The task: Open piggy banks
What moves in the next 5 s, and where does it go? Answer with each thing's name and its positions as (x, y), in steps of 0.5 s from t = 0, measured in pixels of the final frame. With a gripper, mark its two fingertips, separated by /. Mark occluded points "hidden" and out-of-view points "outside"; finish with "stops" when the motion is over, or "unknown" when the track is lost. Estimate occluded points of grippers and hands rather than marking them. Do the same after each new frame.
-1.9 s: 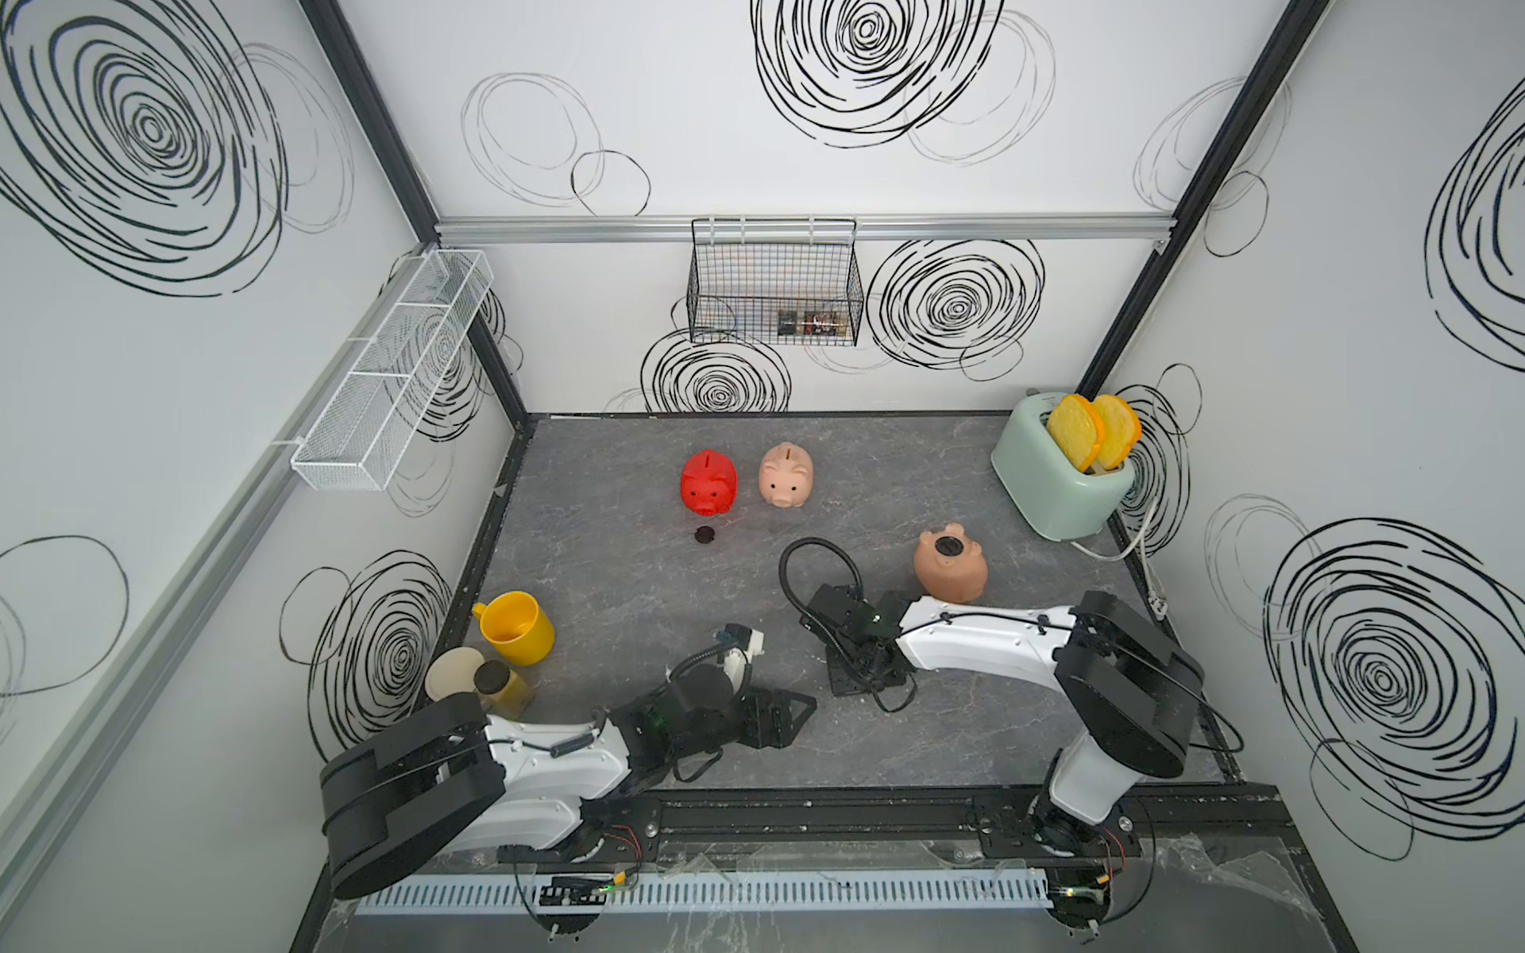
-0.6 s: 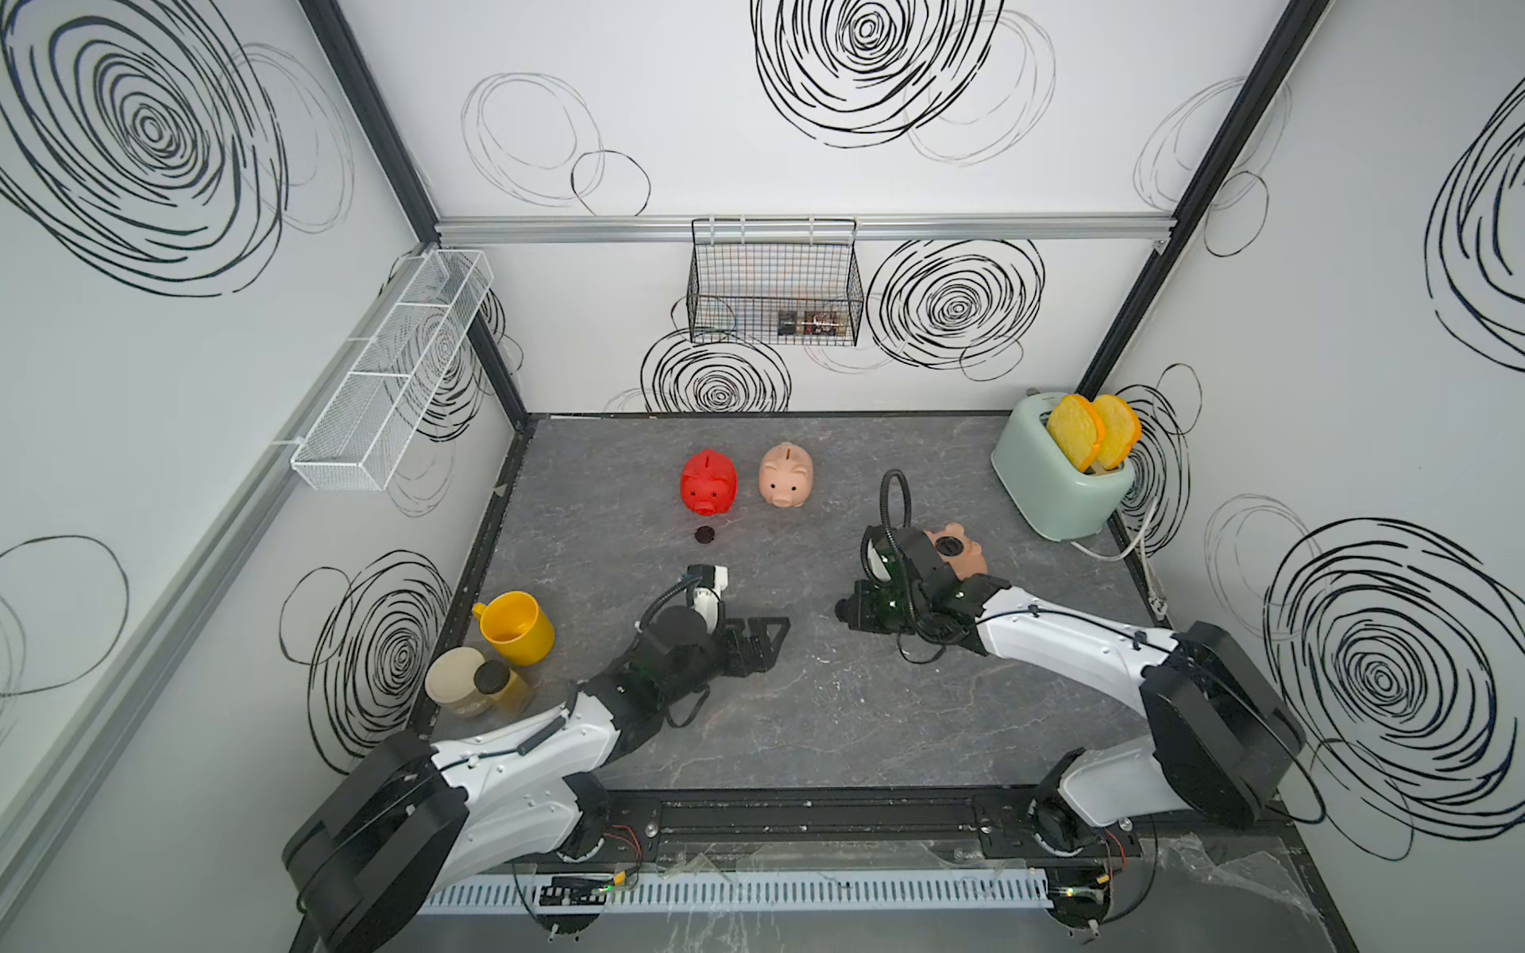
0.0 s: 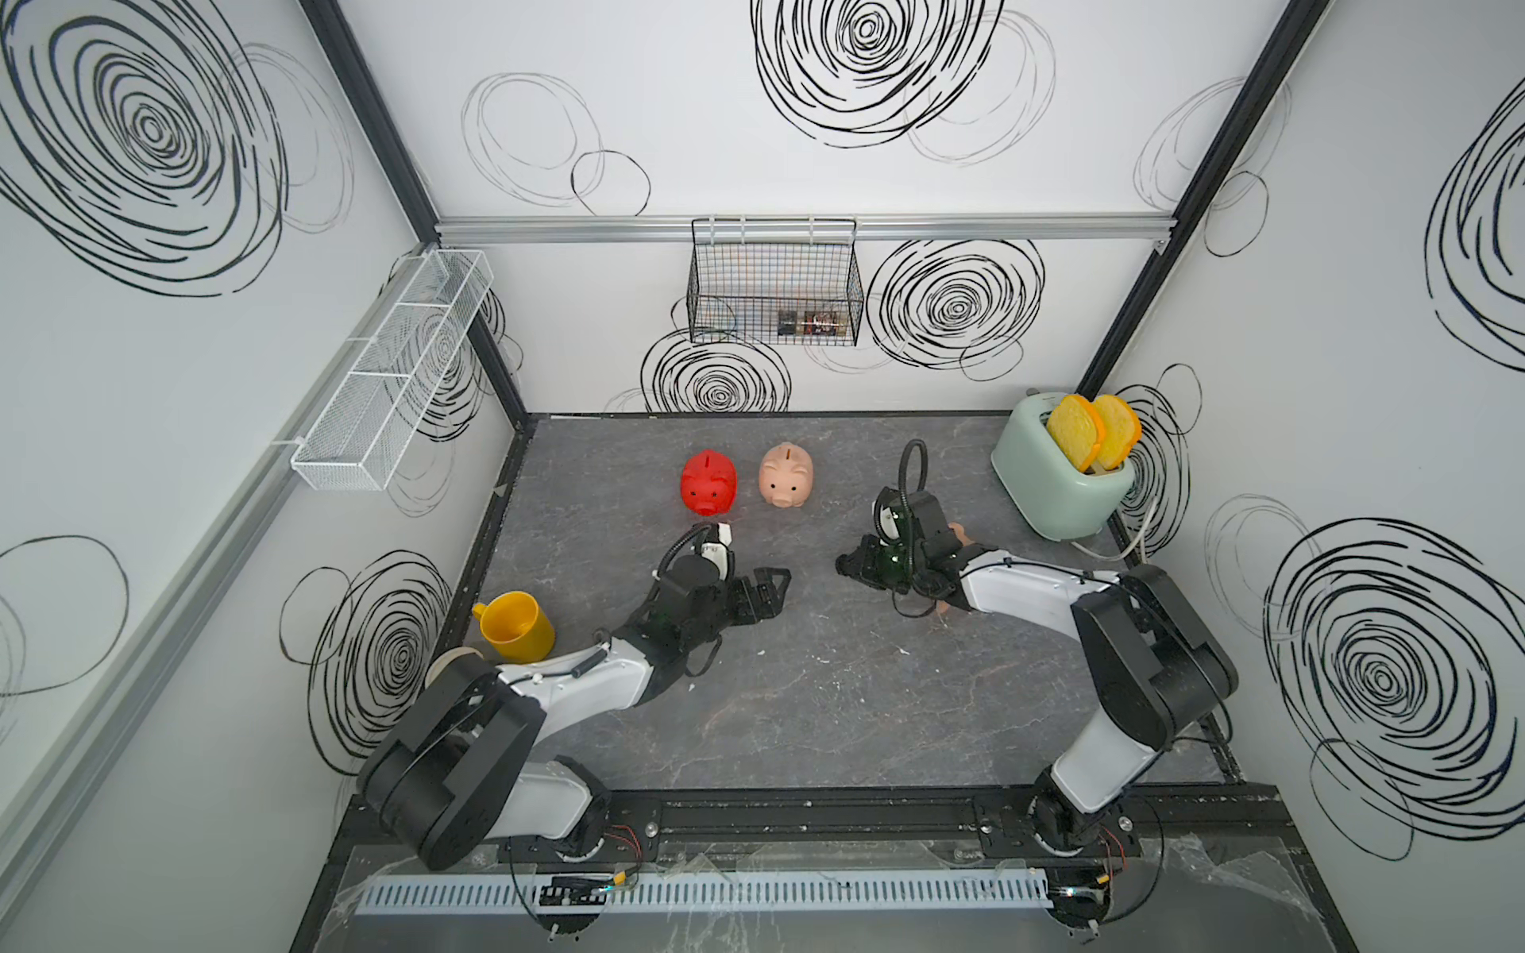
black round plug: (846, 565) (833, 551) (818, 539) (796, 533) (781, 528) stops
left gripper: (791, 572)/(782, 603) (783, 559)/(775, 588) (776, 548)/(769, 577) (773, 548)/(766, 577) (772, 548)/(765, 577) (772, 548)/(765, 577) (772, 548)/(765, 577) (772, 548)/(765, 577) (771, 546)/(764, 575) (810, 558)/(800, 588) (863, 571)/(851, 600)
right gripper: (848, 558)/(846, 572) (836, 544)/(834, 559) (822, 532)/(820, 547) (800, 526)/(798, 540) (786, 520)/(784, 535) (783, 521)/(780, 535) (783, 523)/(780, 537) (784, 525)/(782, 539) (789, 521)/(786, 534) (858, 517)/(857, 532) (919, 520)/(921, 537)

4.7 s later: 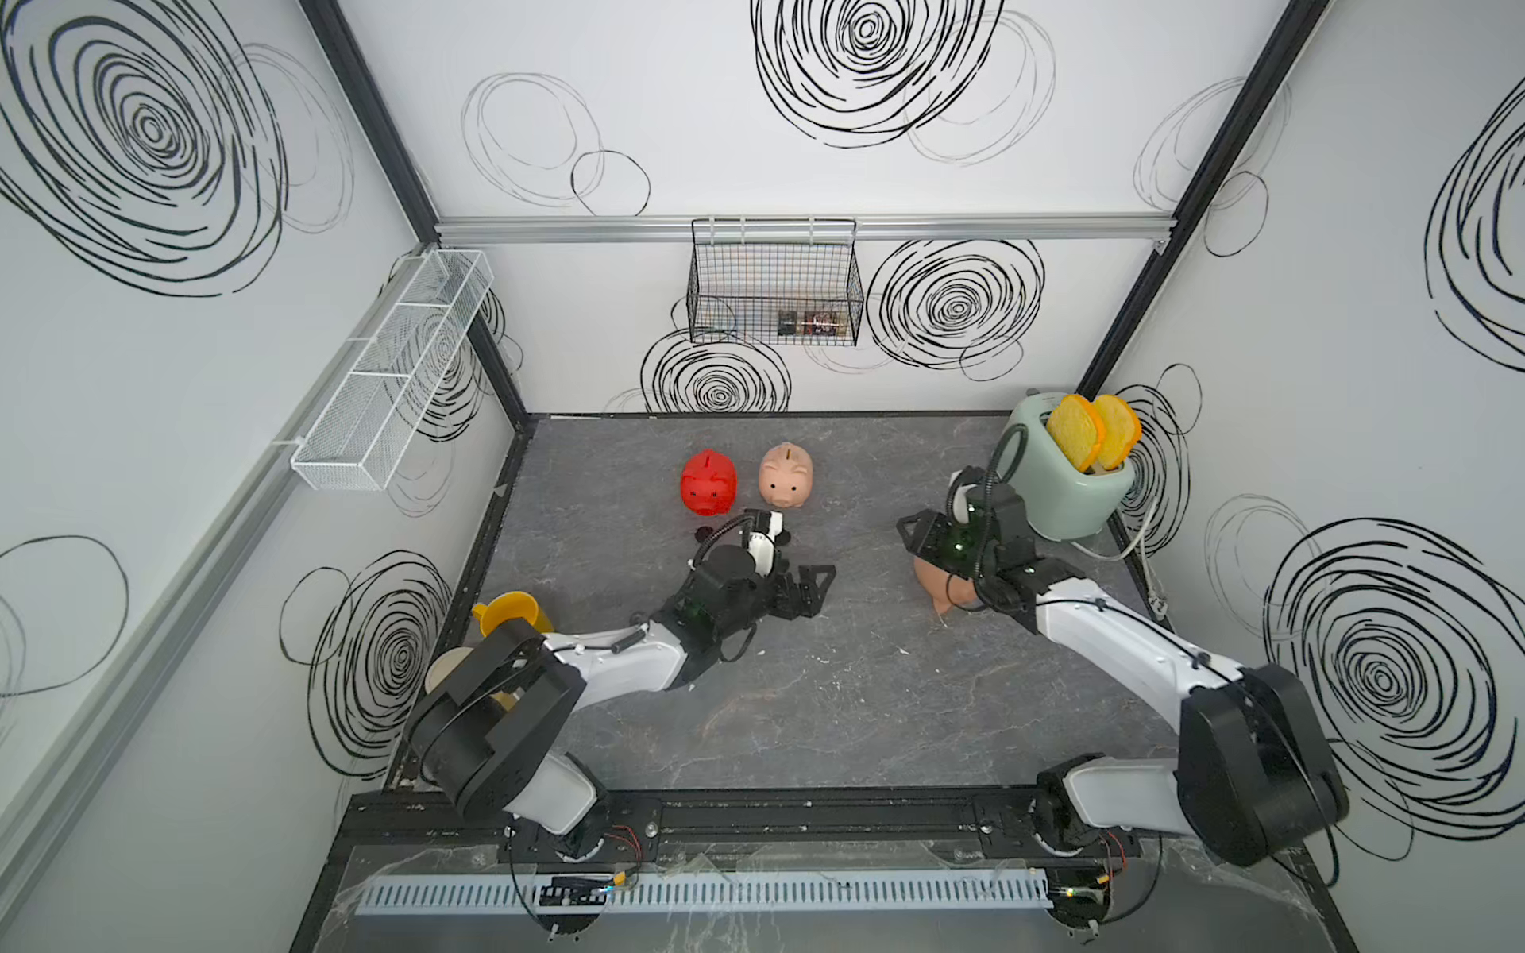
terracotta piggy bank: (951, 567) (951, 567) (951, 567) (929, 570) (908, 573) (886, 577) (864, 597) (842, 617) (825, 634) stops
black round plug: hidden hidden (948, 546) (925, 549) (902, 552) (879, 555) (859, 575) (838, 594) (823, 610) stops
left gripper: (836, 567)/(824, 598) (880, 573)/(868, 602) (924, 579)/(913, 605) (897, 577)/(883, 603) (869, 576)/(854, 600) (841, 574)/(824, 598) (821, 589)/(805, 615) (800, 603)/(785, 632) (786, 616)/(771, 646) (794, 620)/(779, 649) (803, 625)/(787, 653)
right gripper: (901, 519)/(901, 536) (932, 521)/(934, 537) (963, 522)/(967, 538) (939, 533)/(943, 550) (915, 544)/(918, 561) (891, 555)/(893, 572) (871, 570)/(874, 589) (850, 584)/(854, 606) (835, 597)/(840, 620) (843, 601)/(846, 621) (850, 606)/(853, 623)

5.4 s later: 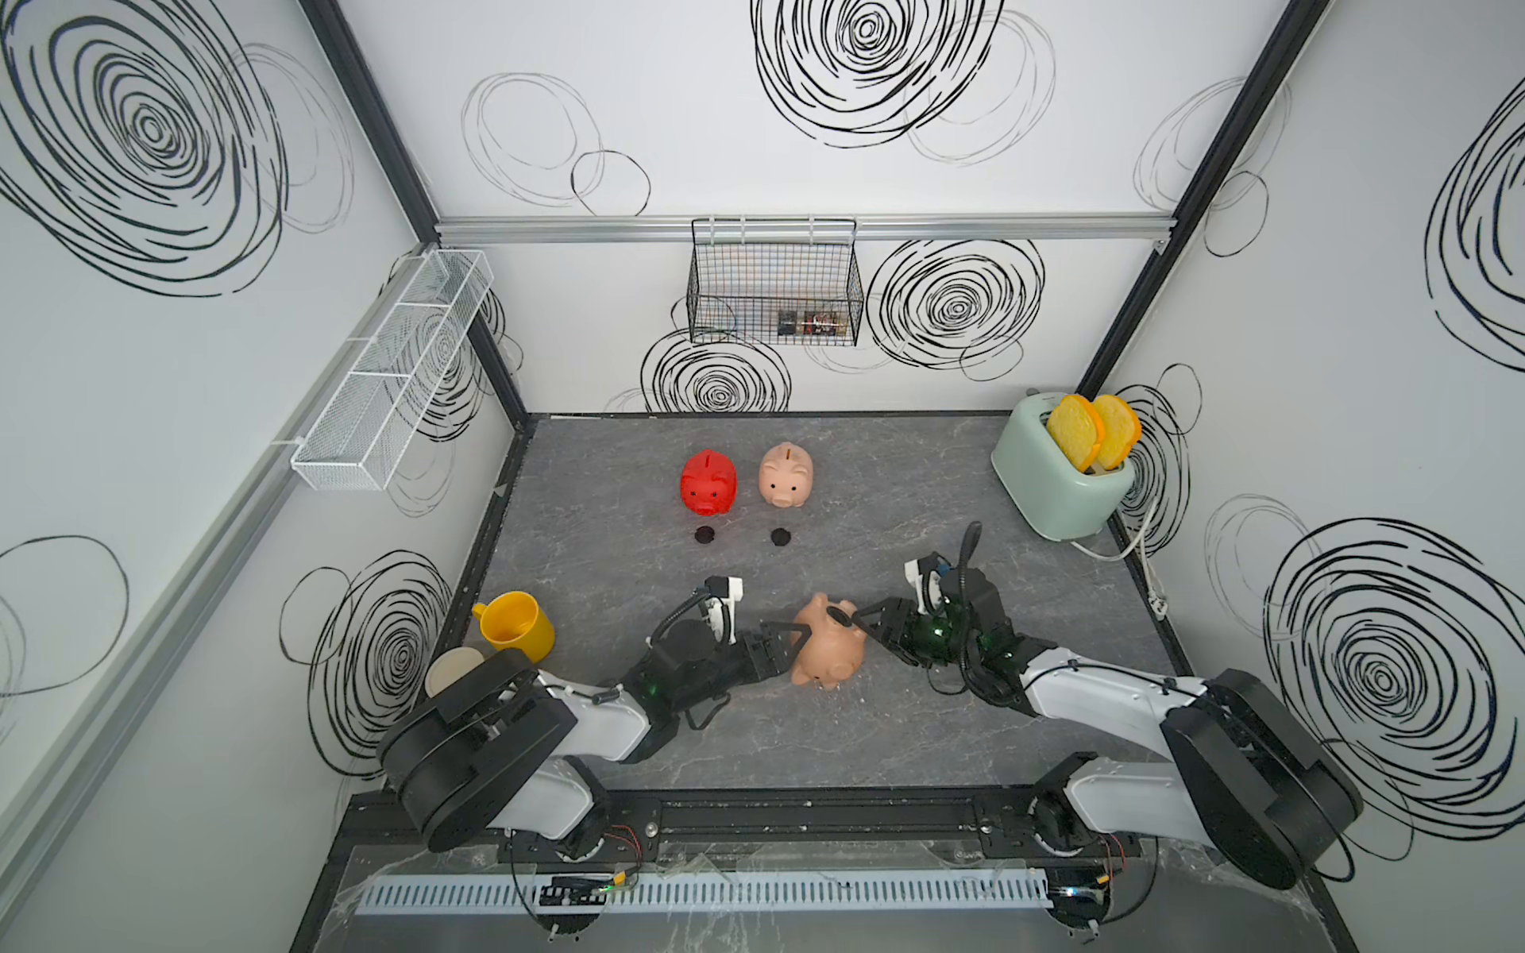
terracotta piggy bank: (827, 641) (834, 650) (824, 655) (810, 660) (795, 662) (786, 662) stops
black round plug: (839, 615) (863, 627) hidden hidden hidden hidden (813, 662) stops
right gripper: (855, 610)/(858, 624) (867, 624)/(867, 639) (858, 646)/(860, 660) (843, 651)/(844, 666) (826, 654)/(826, 671) (815, 656)/(815, 672) stops

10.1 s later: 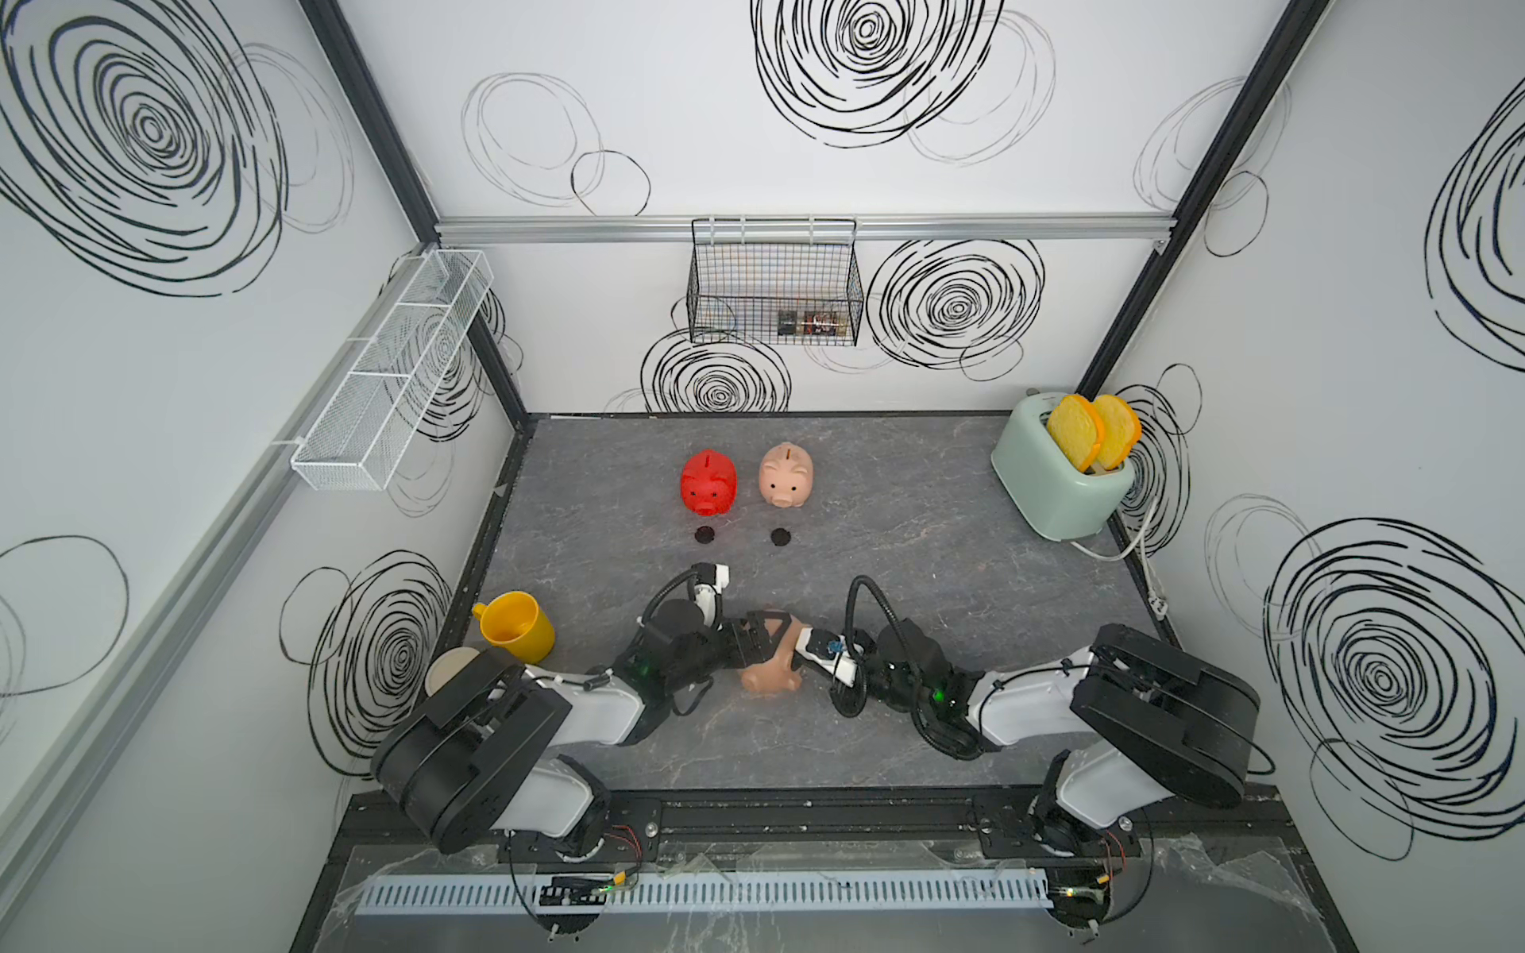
black round plug: (798, 655) (805, 660) (801, 650) (801, 649) (808, 649) (827, 643) (841, 636) hidden hidden (915, 672) (915, 672)
right gripper: (801, 650)/(798, 662) (805, 655)/(803, 667) (803, 646)/(798, 658) (803, 644)/(798, 656) (810, 645)/(805, 657) (830, 637)/(826, 650) (857, 637)/(858, 648) (883, 656)/(899, 660) (898, 669)/(917, 672) stops

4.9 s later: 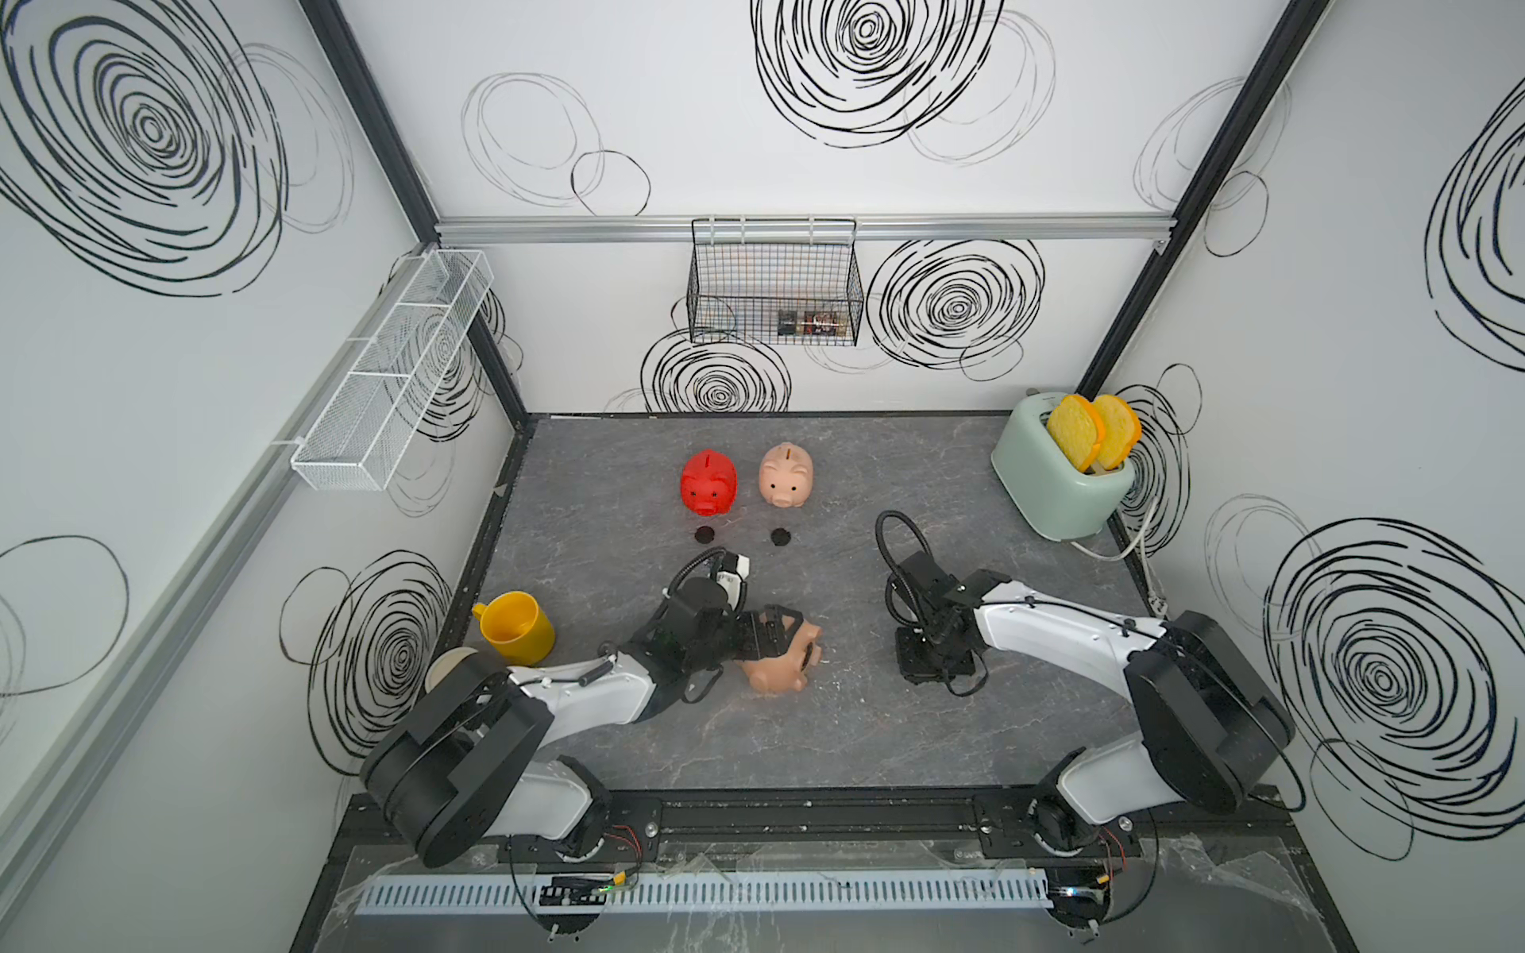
left gripper: (803, 615)/(786, 643) (803, 615)/(786, 643) (801, 617)/(786, 643) (801, 617)/(786, 643) (794, 615)/(780, 641) (769, 611)/(754, 639) (767, 639)/(748, 665) (770, 641)/(751, 667) stops
right gripper: (903, 677)/(927, 679) (884, 650)/(906, 660) (803, 641)/(803, 660) (798, 638)/(796, 659) (793, 636)/(791, 657) (794, 633)/(790, 655) (798, 631)/(795, 652) (790, 623)/(786, 643) (783, 618)/(778, 638) (784, 617)/(779, 639) (805, 612)/(801, 629)

